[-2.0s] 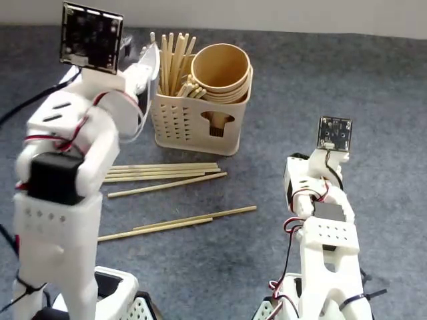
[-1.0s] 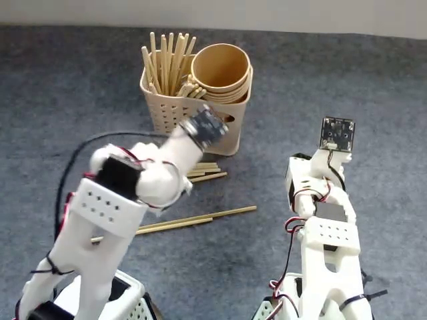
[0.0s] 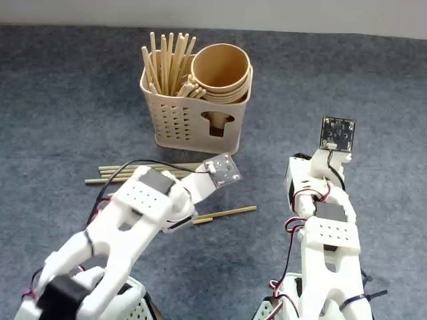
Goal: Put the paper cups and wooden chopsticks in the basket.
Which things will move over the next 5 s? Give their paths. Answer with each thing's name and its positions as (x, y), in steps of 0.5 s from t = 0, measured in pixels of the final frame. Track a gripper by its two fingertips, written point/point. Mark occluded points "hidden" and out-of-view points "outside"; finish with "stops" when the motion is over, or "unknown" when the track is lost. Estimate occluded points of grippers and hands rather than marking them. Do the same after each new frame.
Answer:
wooden chopstick: (195, 219) (195, 213) (192, 200) (188, 188) (181, 169) (166, 110) (154, 41) (155, 48) (160, 74) (162, 89) (161, 89)
left gripper: (169, 209)/(176, 223) (175, 214)/(177, 219) (173, 203)/(176, 207) (172, 192)/(175, 196) (168, 175)/(171, 179) (158, 123)/(163, 125) (151, 53)/(162, 54) (148, 44)/(164, 45) (146, 50)/(167, 53) (149, 70)/(171, 75) (156, 111)/(177, 120)

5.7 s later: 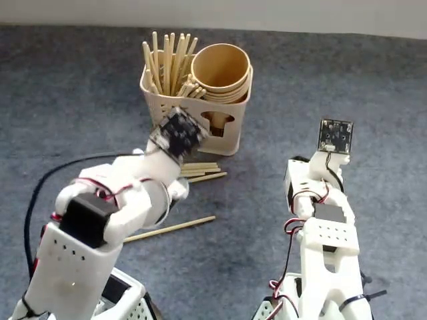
wooden chopstick: (155, 233) hidden hidden hidden (155, 233) (153, 229) (150, 225) hidden hidden (124, 3) hidden
left gripper: (167, 168)/(185, 183) (163, 204)/(175, 219) (160, 229)/(169, 244) (159, 231)/(168, 245) (159, 224)/(167, 237) (161, 218)/(167, 226) (164, 211)/(167, 216) (155, 139)/(160, 143) (142, 65)/(149, 67) (124, 3)/(134, 4) (140, 19)/(157, 22)

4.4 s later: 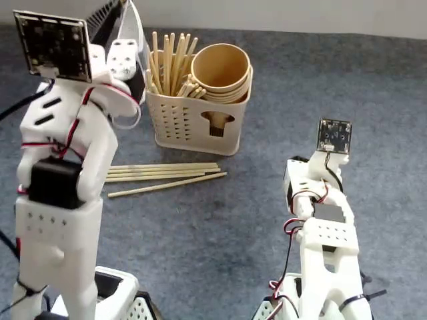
wooden chopstick: (124, 3) hidden hidden hidden (167, 85) stops
wooden chopstick: (167, 185) (167, 185) (167, 185) (167, 185) (167, 185) (167, 185) (167, 185) (167, 185) (172, 197) (171, 178) (167, 104)
left gripper: (121, 0)/(129, 0) (137, 16)/(153, 18) (151, 38)/(171, 44) (153, 88)/(168, 99) (155, 139)/(165, 155) (155, 162)/(161, 178) (152, 176)/(155, 191) (151, 181)/(152, 194) (157, 195)/(157, 202) (158, 177)/(159, 182) (158, 112)/(163, 115)

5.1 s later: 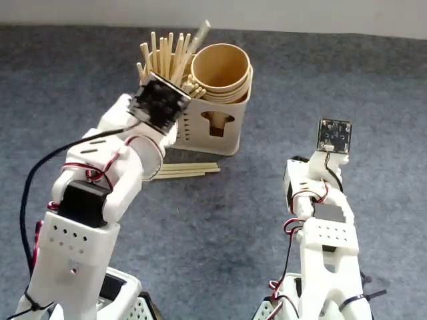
wooden chopstick: (167, 88) (156, 27) (162, 67) (165, 85) stops
left gripper: (158, 97)/(163, 100) (150, 33)/(161, 35) (148, 31)/(166, 34) (119, 60)/(142, 63) (51, 133)/(69, 129) (60, 176)/(76, 172) (70, 204)/(85, 201) (76, 212)/(89, 209) stops
right gripper: (304, 161)/(312, 163) (304, 161)/(312, 163) (300, 161)/(309, 162) (299, 161)/(308, 162) (298, 161)/(306, 162) (296, 161)/(305, 162) (288, 168)/(297, 167) (259, 177)/(268, 173) (216, 176)/(224, 167) (172, 175)/(180, 161) (155, 178)/(162, 162)

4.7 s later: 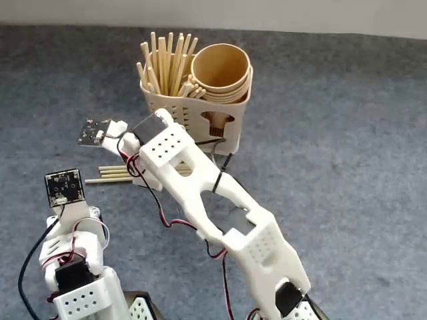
wooden chopstick: (158, 166) (158, 166) (160, 170) (163, 171) (166, 167) (167, 169) (166, 173) (165, 178) (165, 180) stops
wooden chopstick: (159, 169) (159, 169) (159, 171) (162, 171) (166, 168) (174, 170) (184, 177) (195, 183) (199, 185) stops
wooden chopstick: (161, 173) (161, 173) (161, 174) (163, 172) (167, 169) (172, 175) (179, 187) (186, 199) (189, 203) stops
wooden chopstick: (145, 178) (145, 178) (145, 176) (150, 171) (158, 164) (165, 172) (171, 191) (178, 209) (180, 217) stops
right gripper: (155, 175)/(163, 159) (155, 180)/(162, 163) (156, 178)/(160, 168) (159, 173)/(162, 168) (163, 169)/(165, 164) (167, 170)/(171, 163) (171, 174)/(177, 165) (176, 178)/(184, 167) (176, 182)/(184, 171) (174, 187)/(181, 176) (173, 188)/(180, 178)

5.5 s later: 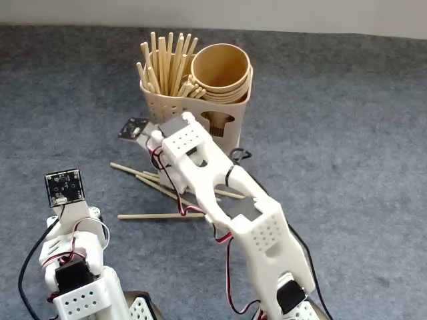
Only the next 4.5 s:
wooden chopstick: (165, 183) (165, 185) (158, 165) (130, 123) (108, 76) (155, 55) (157, 55) (167, 81) (168, 87) (168, 87)
right gripper: (173, 188)/(179, 180) (171, 190)/(174, 185) (170, 177)/(174, 172) (153, 146)/(157, 142) (128, 96)/(133, 92) (152, 57)/(157, 53) (156, 57)/(165, 51) (156, 62)/(175, 52) (161, 95)/(177, 82) (164, 135)/(177, 120)

